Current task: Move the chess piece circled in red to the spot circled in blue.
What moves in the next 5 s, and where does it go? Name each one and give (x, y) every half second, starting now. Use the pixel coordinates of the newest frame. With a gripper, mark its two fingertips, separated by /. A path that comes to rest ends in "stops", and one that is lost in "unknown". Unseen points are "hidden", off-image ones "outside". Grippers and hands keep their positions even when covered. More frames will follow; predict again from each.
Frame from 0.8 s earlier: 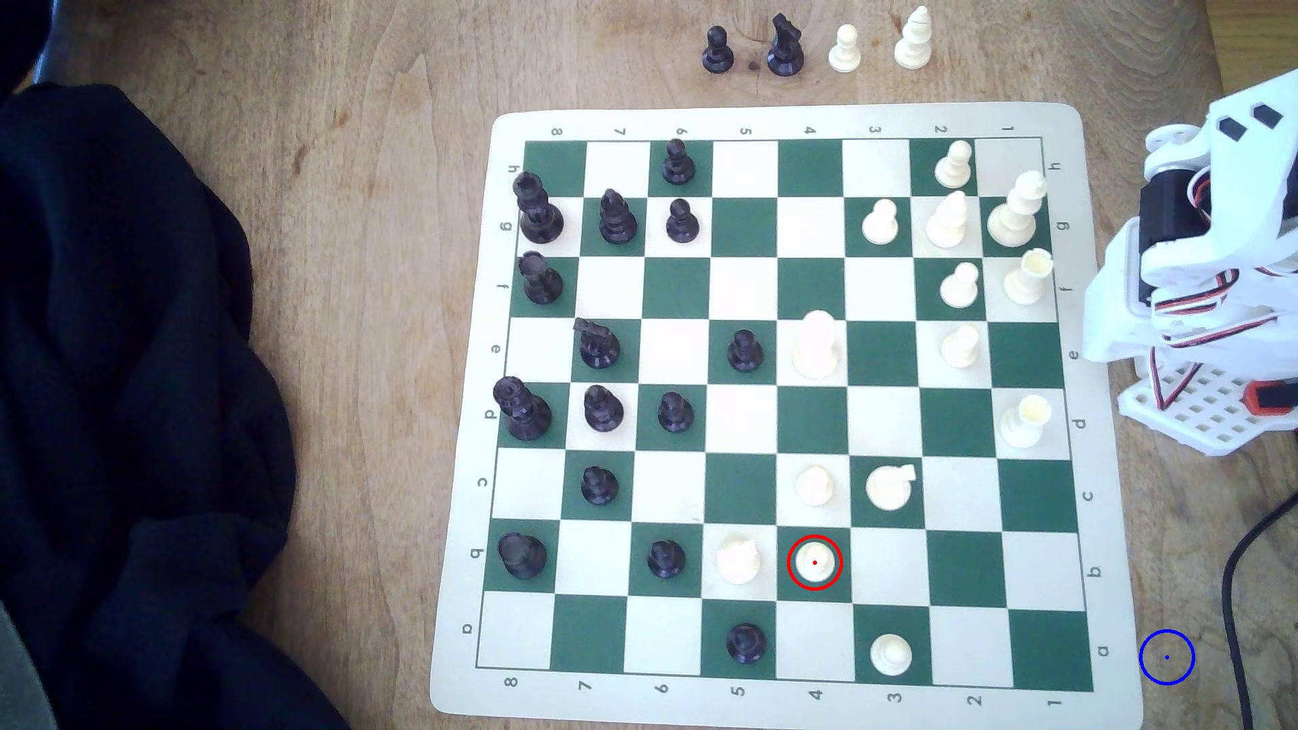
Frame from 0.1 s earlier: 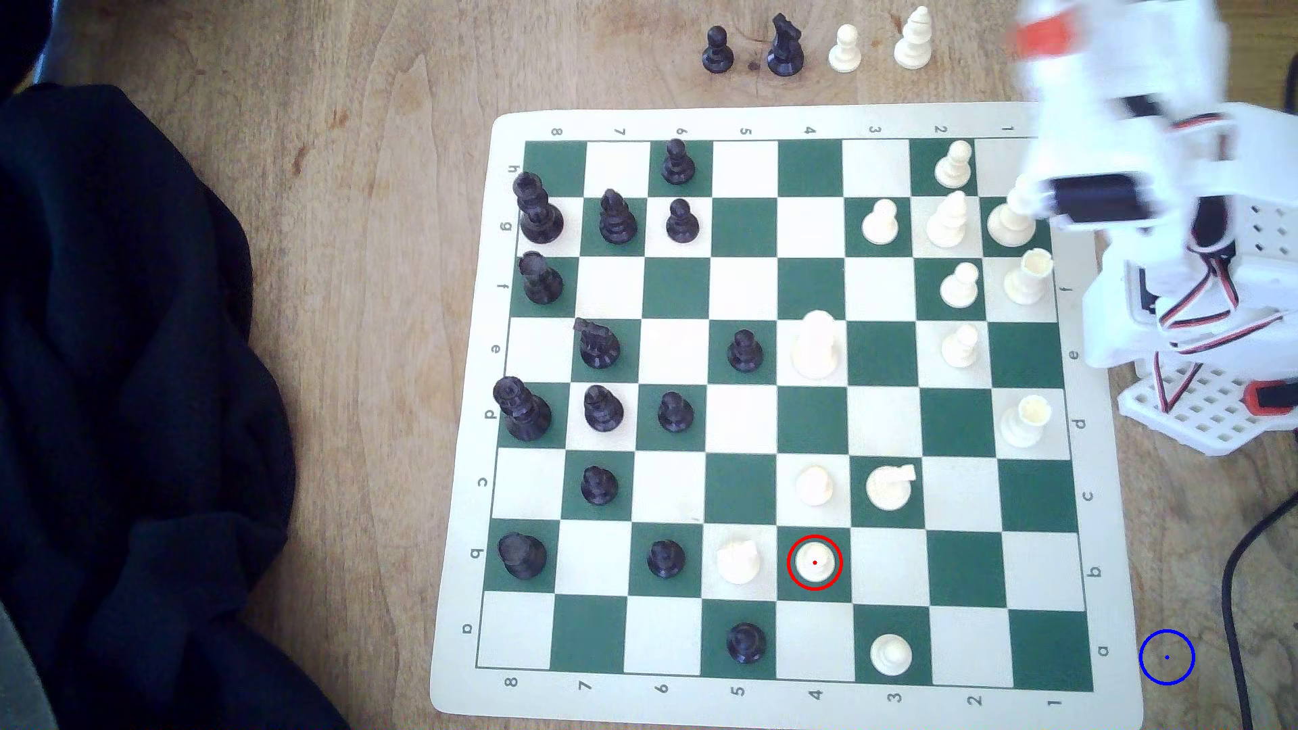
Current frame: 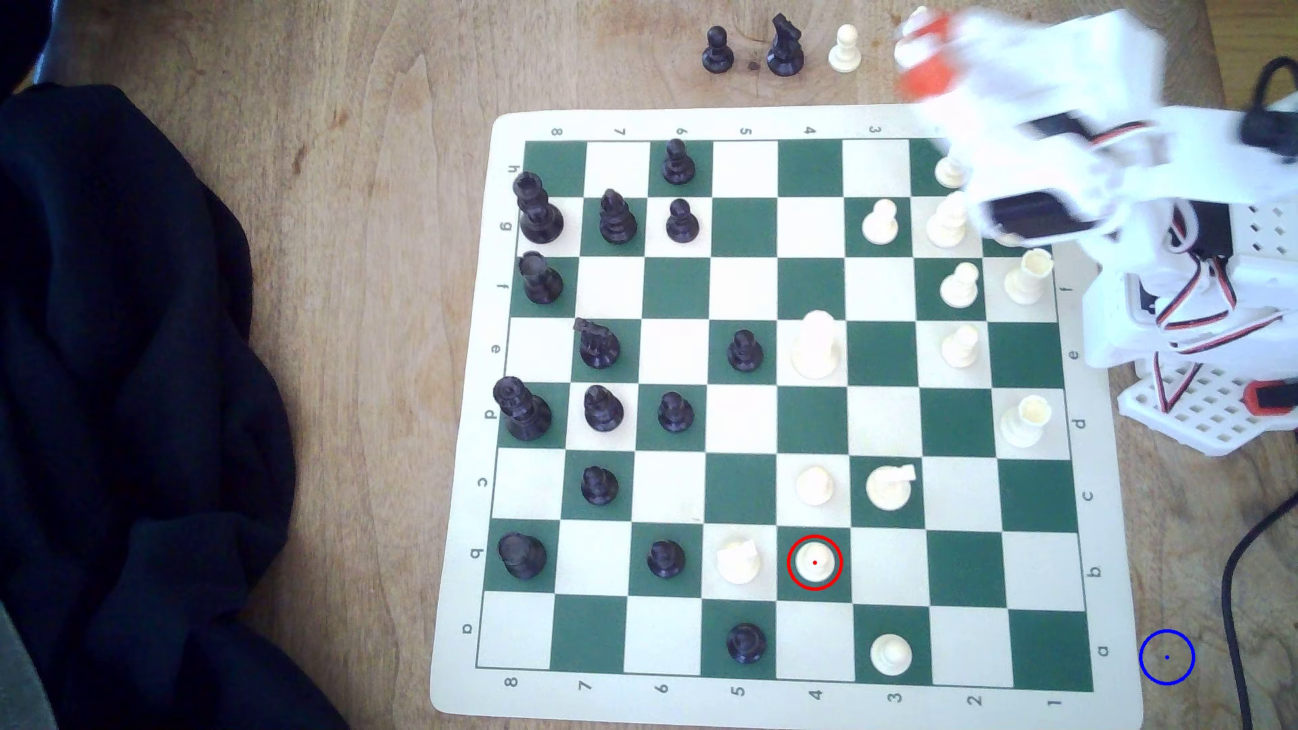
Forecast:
white pawn: (815, 562) (815, 562) (815, 562) (815, 562) (815, 562) (815, 562) (815, 562) (815, 562) (817, 559) (818, 556) (907, 584)
gripper: (877, 75)/(877, 75) (853, 262)/(857, 263) (903, 424)/(925, 412) (912, 489)/(938, 469) (875, 533)/(901, 513) (848, 540)/(874, 521) (822, 557)/(846, 540) (817, 570)/(839, 554) (809, 574)/(830, 560) (817, 572)/(826, 566) (930, 569)/(937, 561)

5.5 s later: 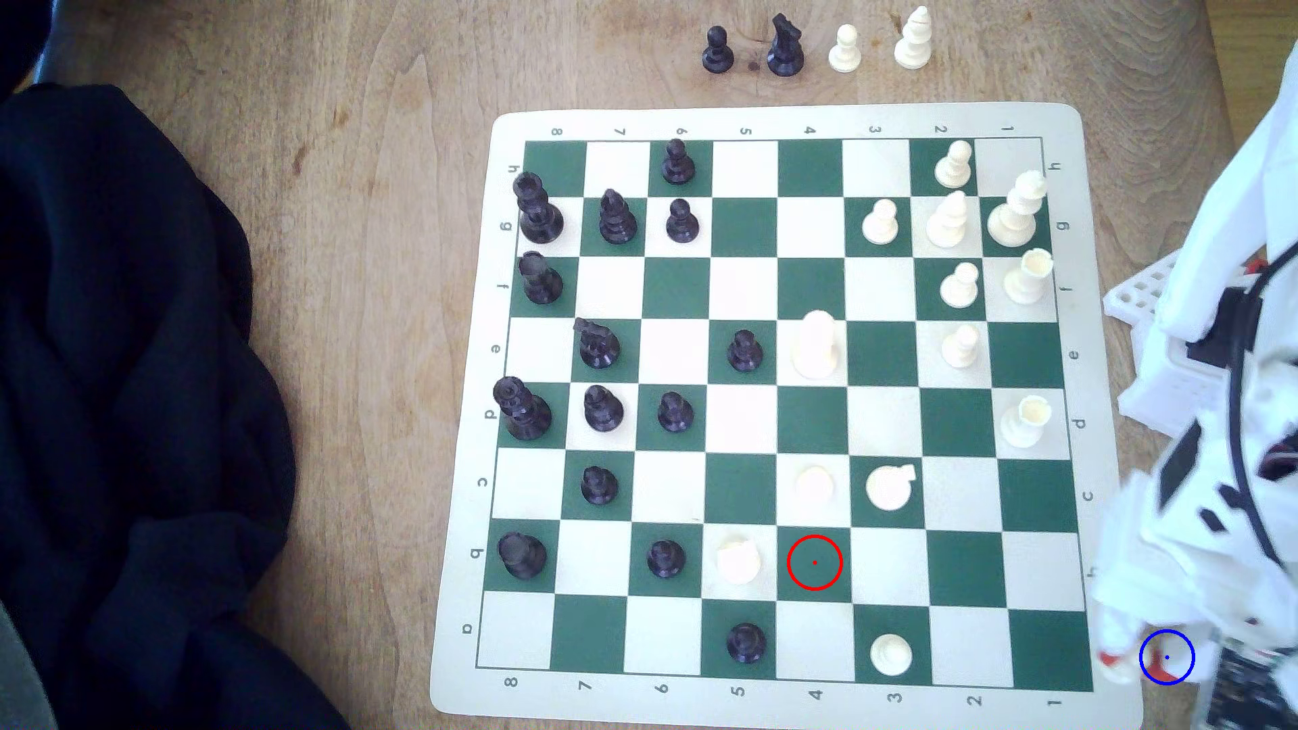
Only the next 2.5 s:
white pawn: (1126, 661) (1161, 661) stops
gripper: (1146, 673)/(1146, 661) (1176, 675)/(1175, 662) (1198, 676)/(1197, 664) (1195, 675)/(1194, 663) (1182, 663)/(1179, 622) (1185, 616)/(1183, 566)

